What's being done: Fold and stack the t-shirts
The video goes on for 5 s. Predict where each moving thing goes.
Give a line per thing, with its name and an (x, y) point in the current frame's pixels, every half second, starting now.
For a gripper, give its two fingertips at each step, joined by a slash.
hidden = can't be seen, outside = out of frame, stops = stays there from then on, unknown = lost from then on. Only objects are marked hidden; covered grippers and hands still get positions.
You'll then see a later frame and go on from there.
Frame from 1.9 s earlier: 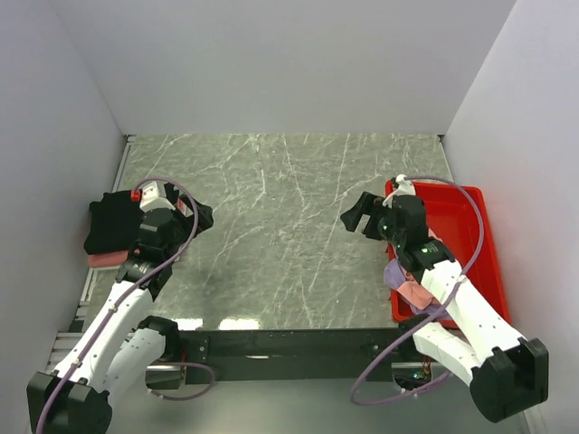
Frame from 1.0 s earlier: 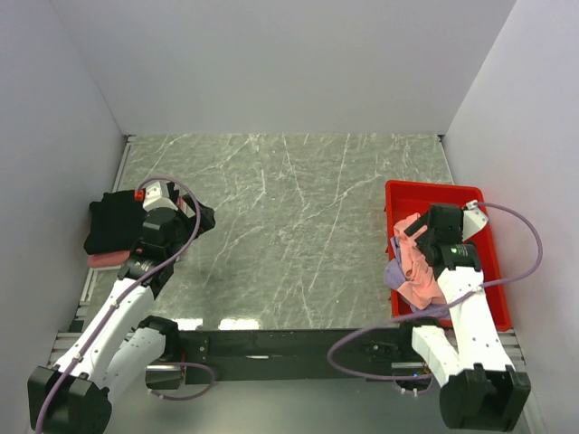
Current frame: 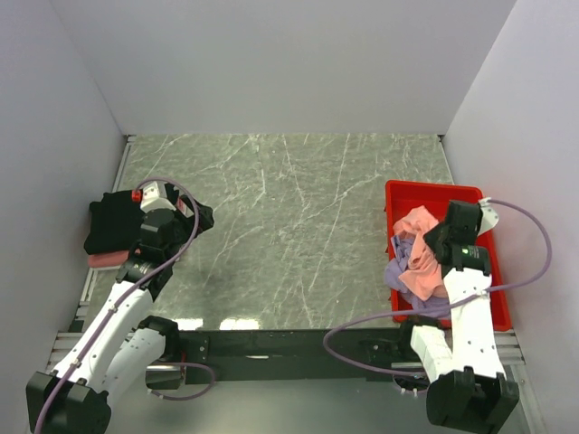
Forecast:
salmon pink t-shirt: (425, 254) (442, 222) (425, 162) (346, 139) (284, 172) (269, 226) (277, 226) (279, 224) (286, 214) (282, 205) (280, 201)
robot's left gripper: (184, 222)/(210, 209) (182, 221)/(208, 208) (179, 224)/(205, 209) (176, 226)/(202, 210) (175, 226)/(201, 210) (176, 233)/(202, 215) (193, 246)/(217, 228) (221, 270)/(248, 256) (225, 226)/(250, 214) (218, 208)/(244, 196) (196, 249)/(221, 231)
robot's right gripper: (432, 236)/(434, 238) (461, 187)/(463, 190) (438, 111)/(441, 113) (342, 67)/(345, 67) (283, 71)/(287, 71) (329, 156)/(343, 162) (333, 171)/(357, 178) (333, 199)/(358, 205) (333, 202)/(358, 207) (332, 204)/(357, 210) (337, 216)/(362, 222)

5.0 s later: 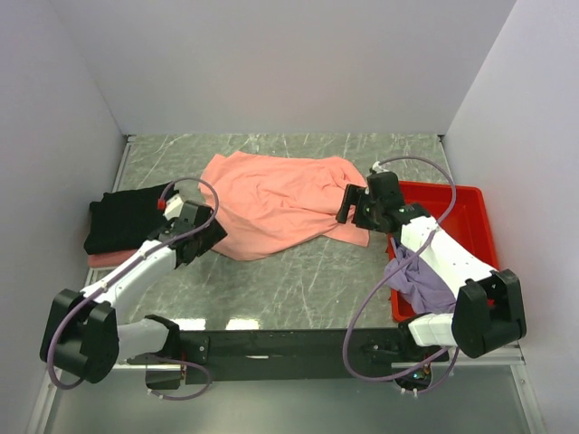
salmon pink t-shirt: (280, 201) (280, 201) (280, 201) (277, 199) (276, 198) (276, 197) (281, 194) (289, 186) (292, 194) (280, 155) (302, 96)
robot's left gripper: (195, 252)/(220, 234) (202, 256)/(219, 243) (213, 245)/(213, 245) (202, 239)/(202, 239) (199, 237)/(199, 237) (199, 231)/(199, 231) (184, 184)/(184, 184) (132, 139)/(132, 139) (125, 104)/(125, 104) (157, 49)/(157, 49) (163, 75)/(163, 75)
robot's right gripper: (337, 217)/(362, 223) (339, 224)/(364, 230) (340, 231)/(363, 236) (339, 240)/(363, 243) (340, 243)/(360, 246) (348, 239)/(348, 239) (374, 172)/(374, 172) (446, 131)/(446, 131) (480, 103)/(480, 103) (410, 32)/(410, 32) (420, 76)/(420, 76)

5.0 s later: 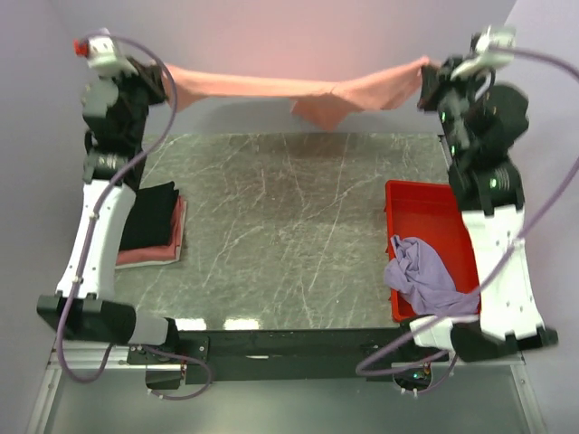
salmon pink t-shirt: (303, 91) (292, 169) (289, 191) (288, 192) (288, 192) (288, 192) (288, 194) (288, 202) (289, 204) (289, 197) (287, 192)
robot's left gripper: (160, 66)/(160, 66) (187, 209)/(203, 205) (186, 242)/(209, 223) (185, 266)/(202, 242) (187, 267)/(195, 252) (190, 256)/(193, 250) (190, 259)/(190, 259) (183, 266)/(183, 266) (184, 264)/(184, 264) (190, 235)/(190, 235) (186, 216)/(186, 216)
robot's right gripper: (424, 65)/(424, 65) (373, 230)/(373, 230) (373, 239)/(373, 239) (373, 240)/(373, 240) (373, 240)/(373, 240) (373, 240)/(373, 240) (372, 243)/(372, 243) (371, 263)/(371, 263) (374, 254)/(374, 254) (378, 226)/(378, 226) (374, 196)/(374, 196)

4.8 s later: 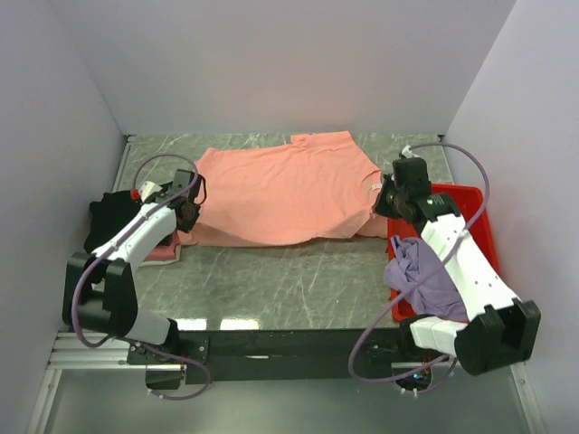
salmon pink t-shirt: (287, 193) (286, 190) (286, 189) (286, 190) (286, 190) (286, 193) (286, 206) (285, 214) stops
robot's left gripper: (188, 222)/(188, 222) (187, 208)/(187, 208) (188, 207)/(189, 206) (188, 205)/(204, 181) (213, 209)/(233, 188) (217, 220)/(237, 201) (217, 239)/(239, 221) (210, 248)/(233, 229) (197, 232)/(220, 210) (182, 250)/(203, 226) (180, 251)/(201, 227)
robot's right gripper: (376, 207)/(376, 207) (367, 178)/(367, 178) (361, 173)/(361, 173) (349, 174)/(372, 180) (339, 198)/(362, 205) (334, 212)/(355, 221) (339, 242)/(363, 251) (333, 243)/(359, 248) (329, 236)/(348, 239) (333, 234)/(336, 235) (327, 220)/(327, 220)

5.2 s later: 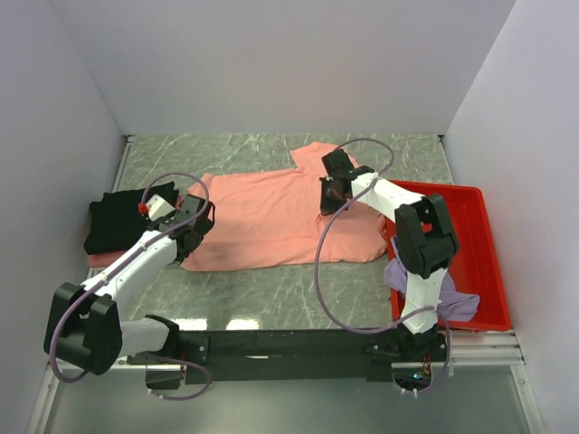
robot's left gripper: (179, 252)/(200, 228) (181, 251)/(202, 226) (196, 248)/(217, 225) (203, 250)/(224, 228) (210, 230)/(231, 210) (199, 193)/(219, 172) (187, 192)/(201, 178) (187, 196)/(194, 189) (186, 189)/(186, 189) (184, 181)/(184, 181) (185, 176)/(185, 176)
robot's right gripper: (323, 214)/(323, 214) (308, 206)/(330, 207) (337, 233)/(360, 236) (344, 242)/(367, 248) (350, 245)/(373, 253) (337, 185)/(360, 193) (334, 195)/(357, 202) (334, 196)/(357, 203) (334, 196)/(357, 203) (332, 178)/(354, 184) (329, 148)/(350, 154)

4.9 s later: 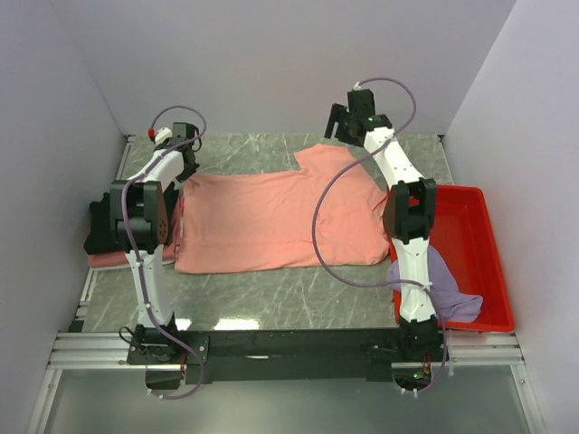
robot's left gripper: (184, 177)/(184, 177) (186, 175)/(186, 175) (187, 174)/(187, 174) (192, 171)/(192, 171) (193, 172)/(193, 172) (195, 172)/(195, 172) (197, 177)/(197, 177) (195, 177)/(195, 177) (194, 173)/(194, 173) (194, 170)/(194, 170) (194, 184)/(194, 184)
robot's right gripper: (327, 137)/(349, 143) (334, 181)/(356, 187) (341, 200)/(363, 208) (343, 185)/(366, 193) (328, 148)/(350, 154) (327, 154)/(349, 159) (328, 161)/(340, 164) (333, 164)/(333, 164) (338, 136)/(338, 136) (337, 135)/(337, 135) (344, 161)/(344, 161)

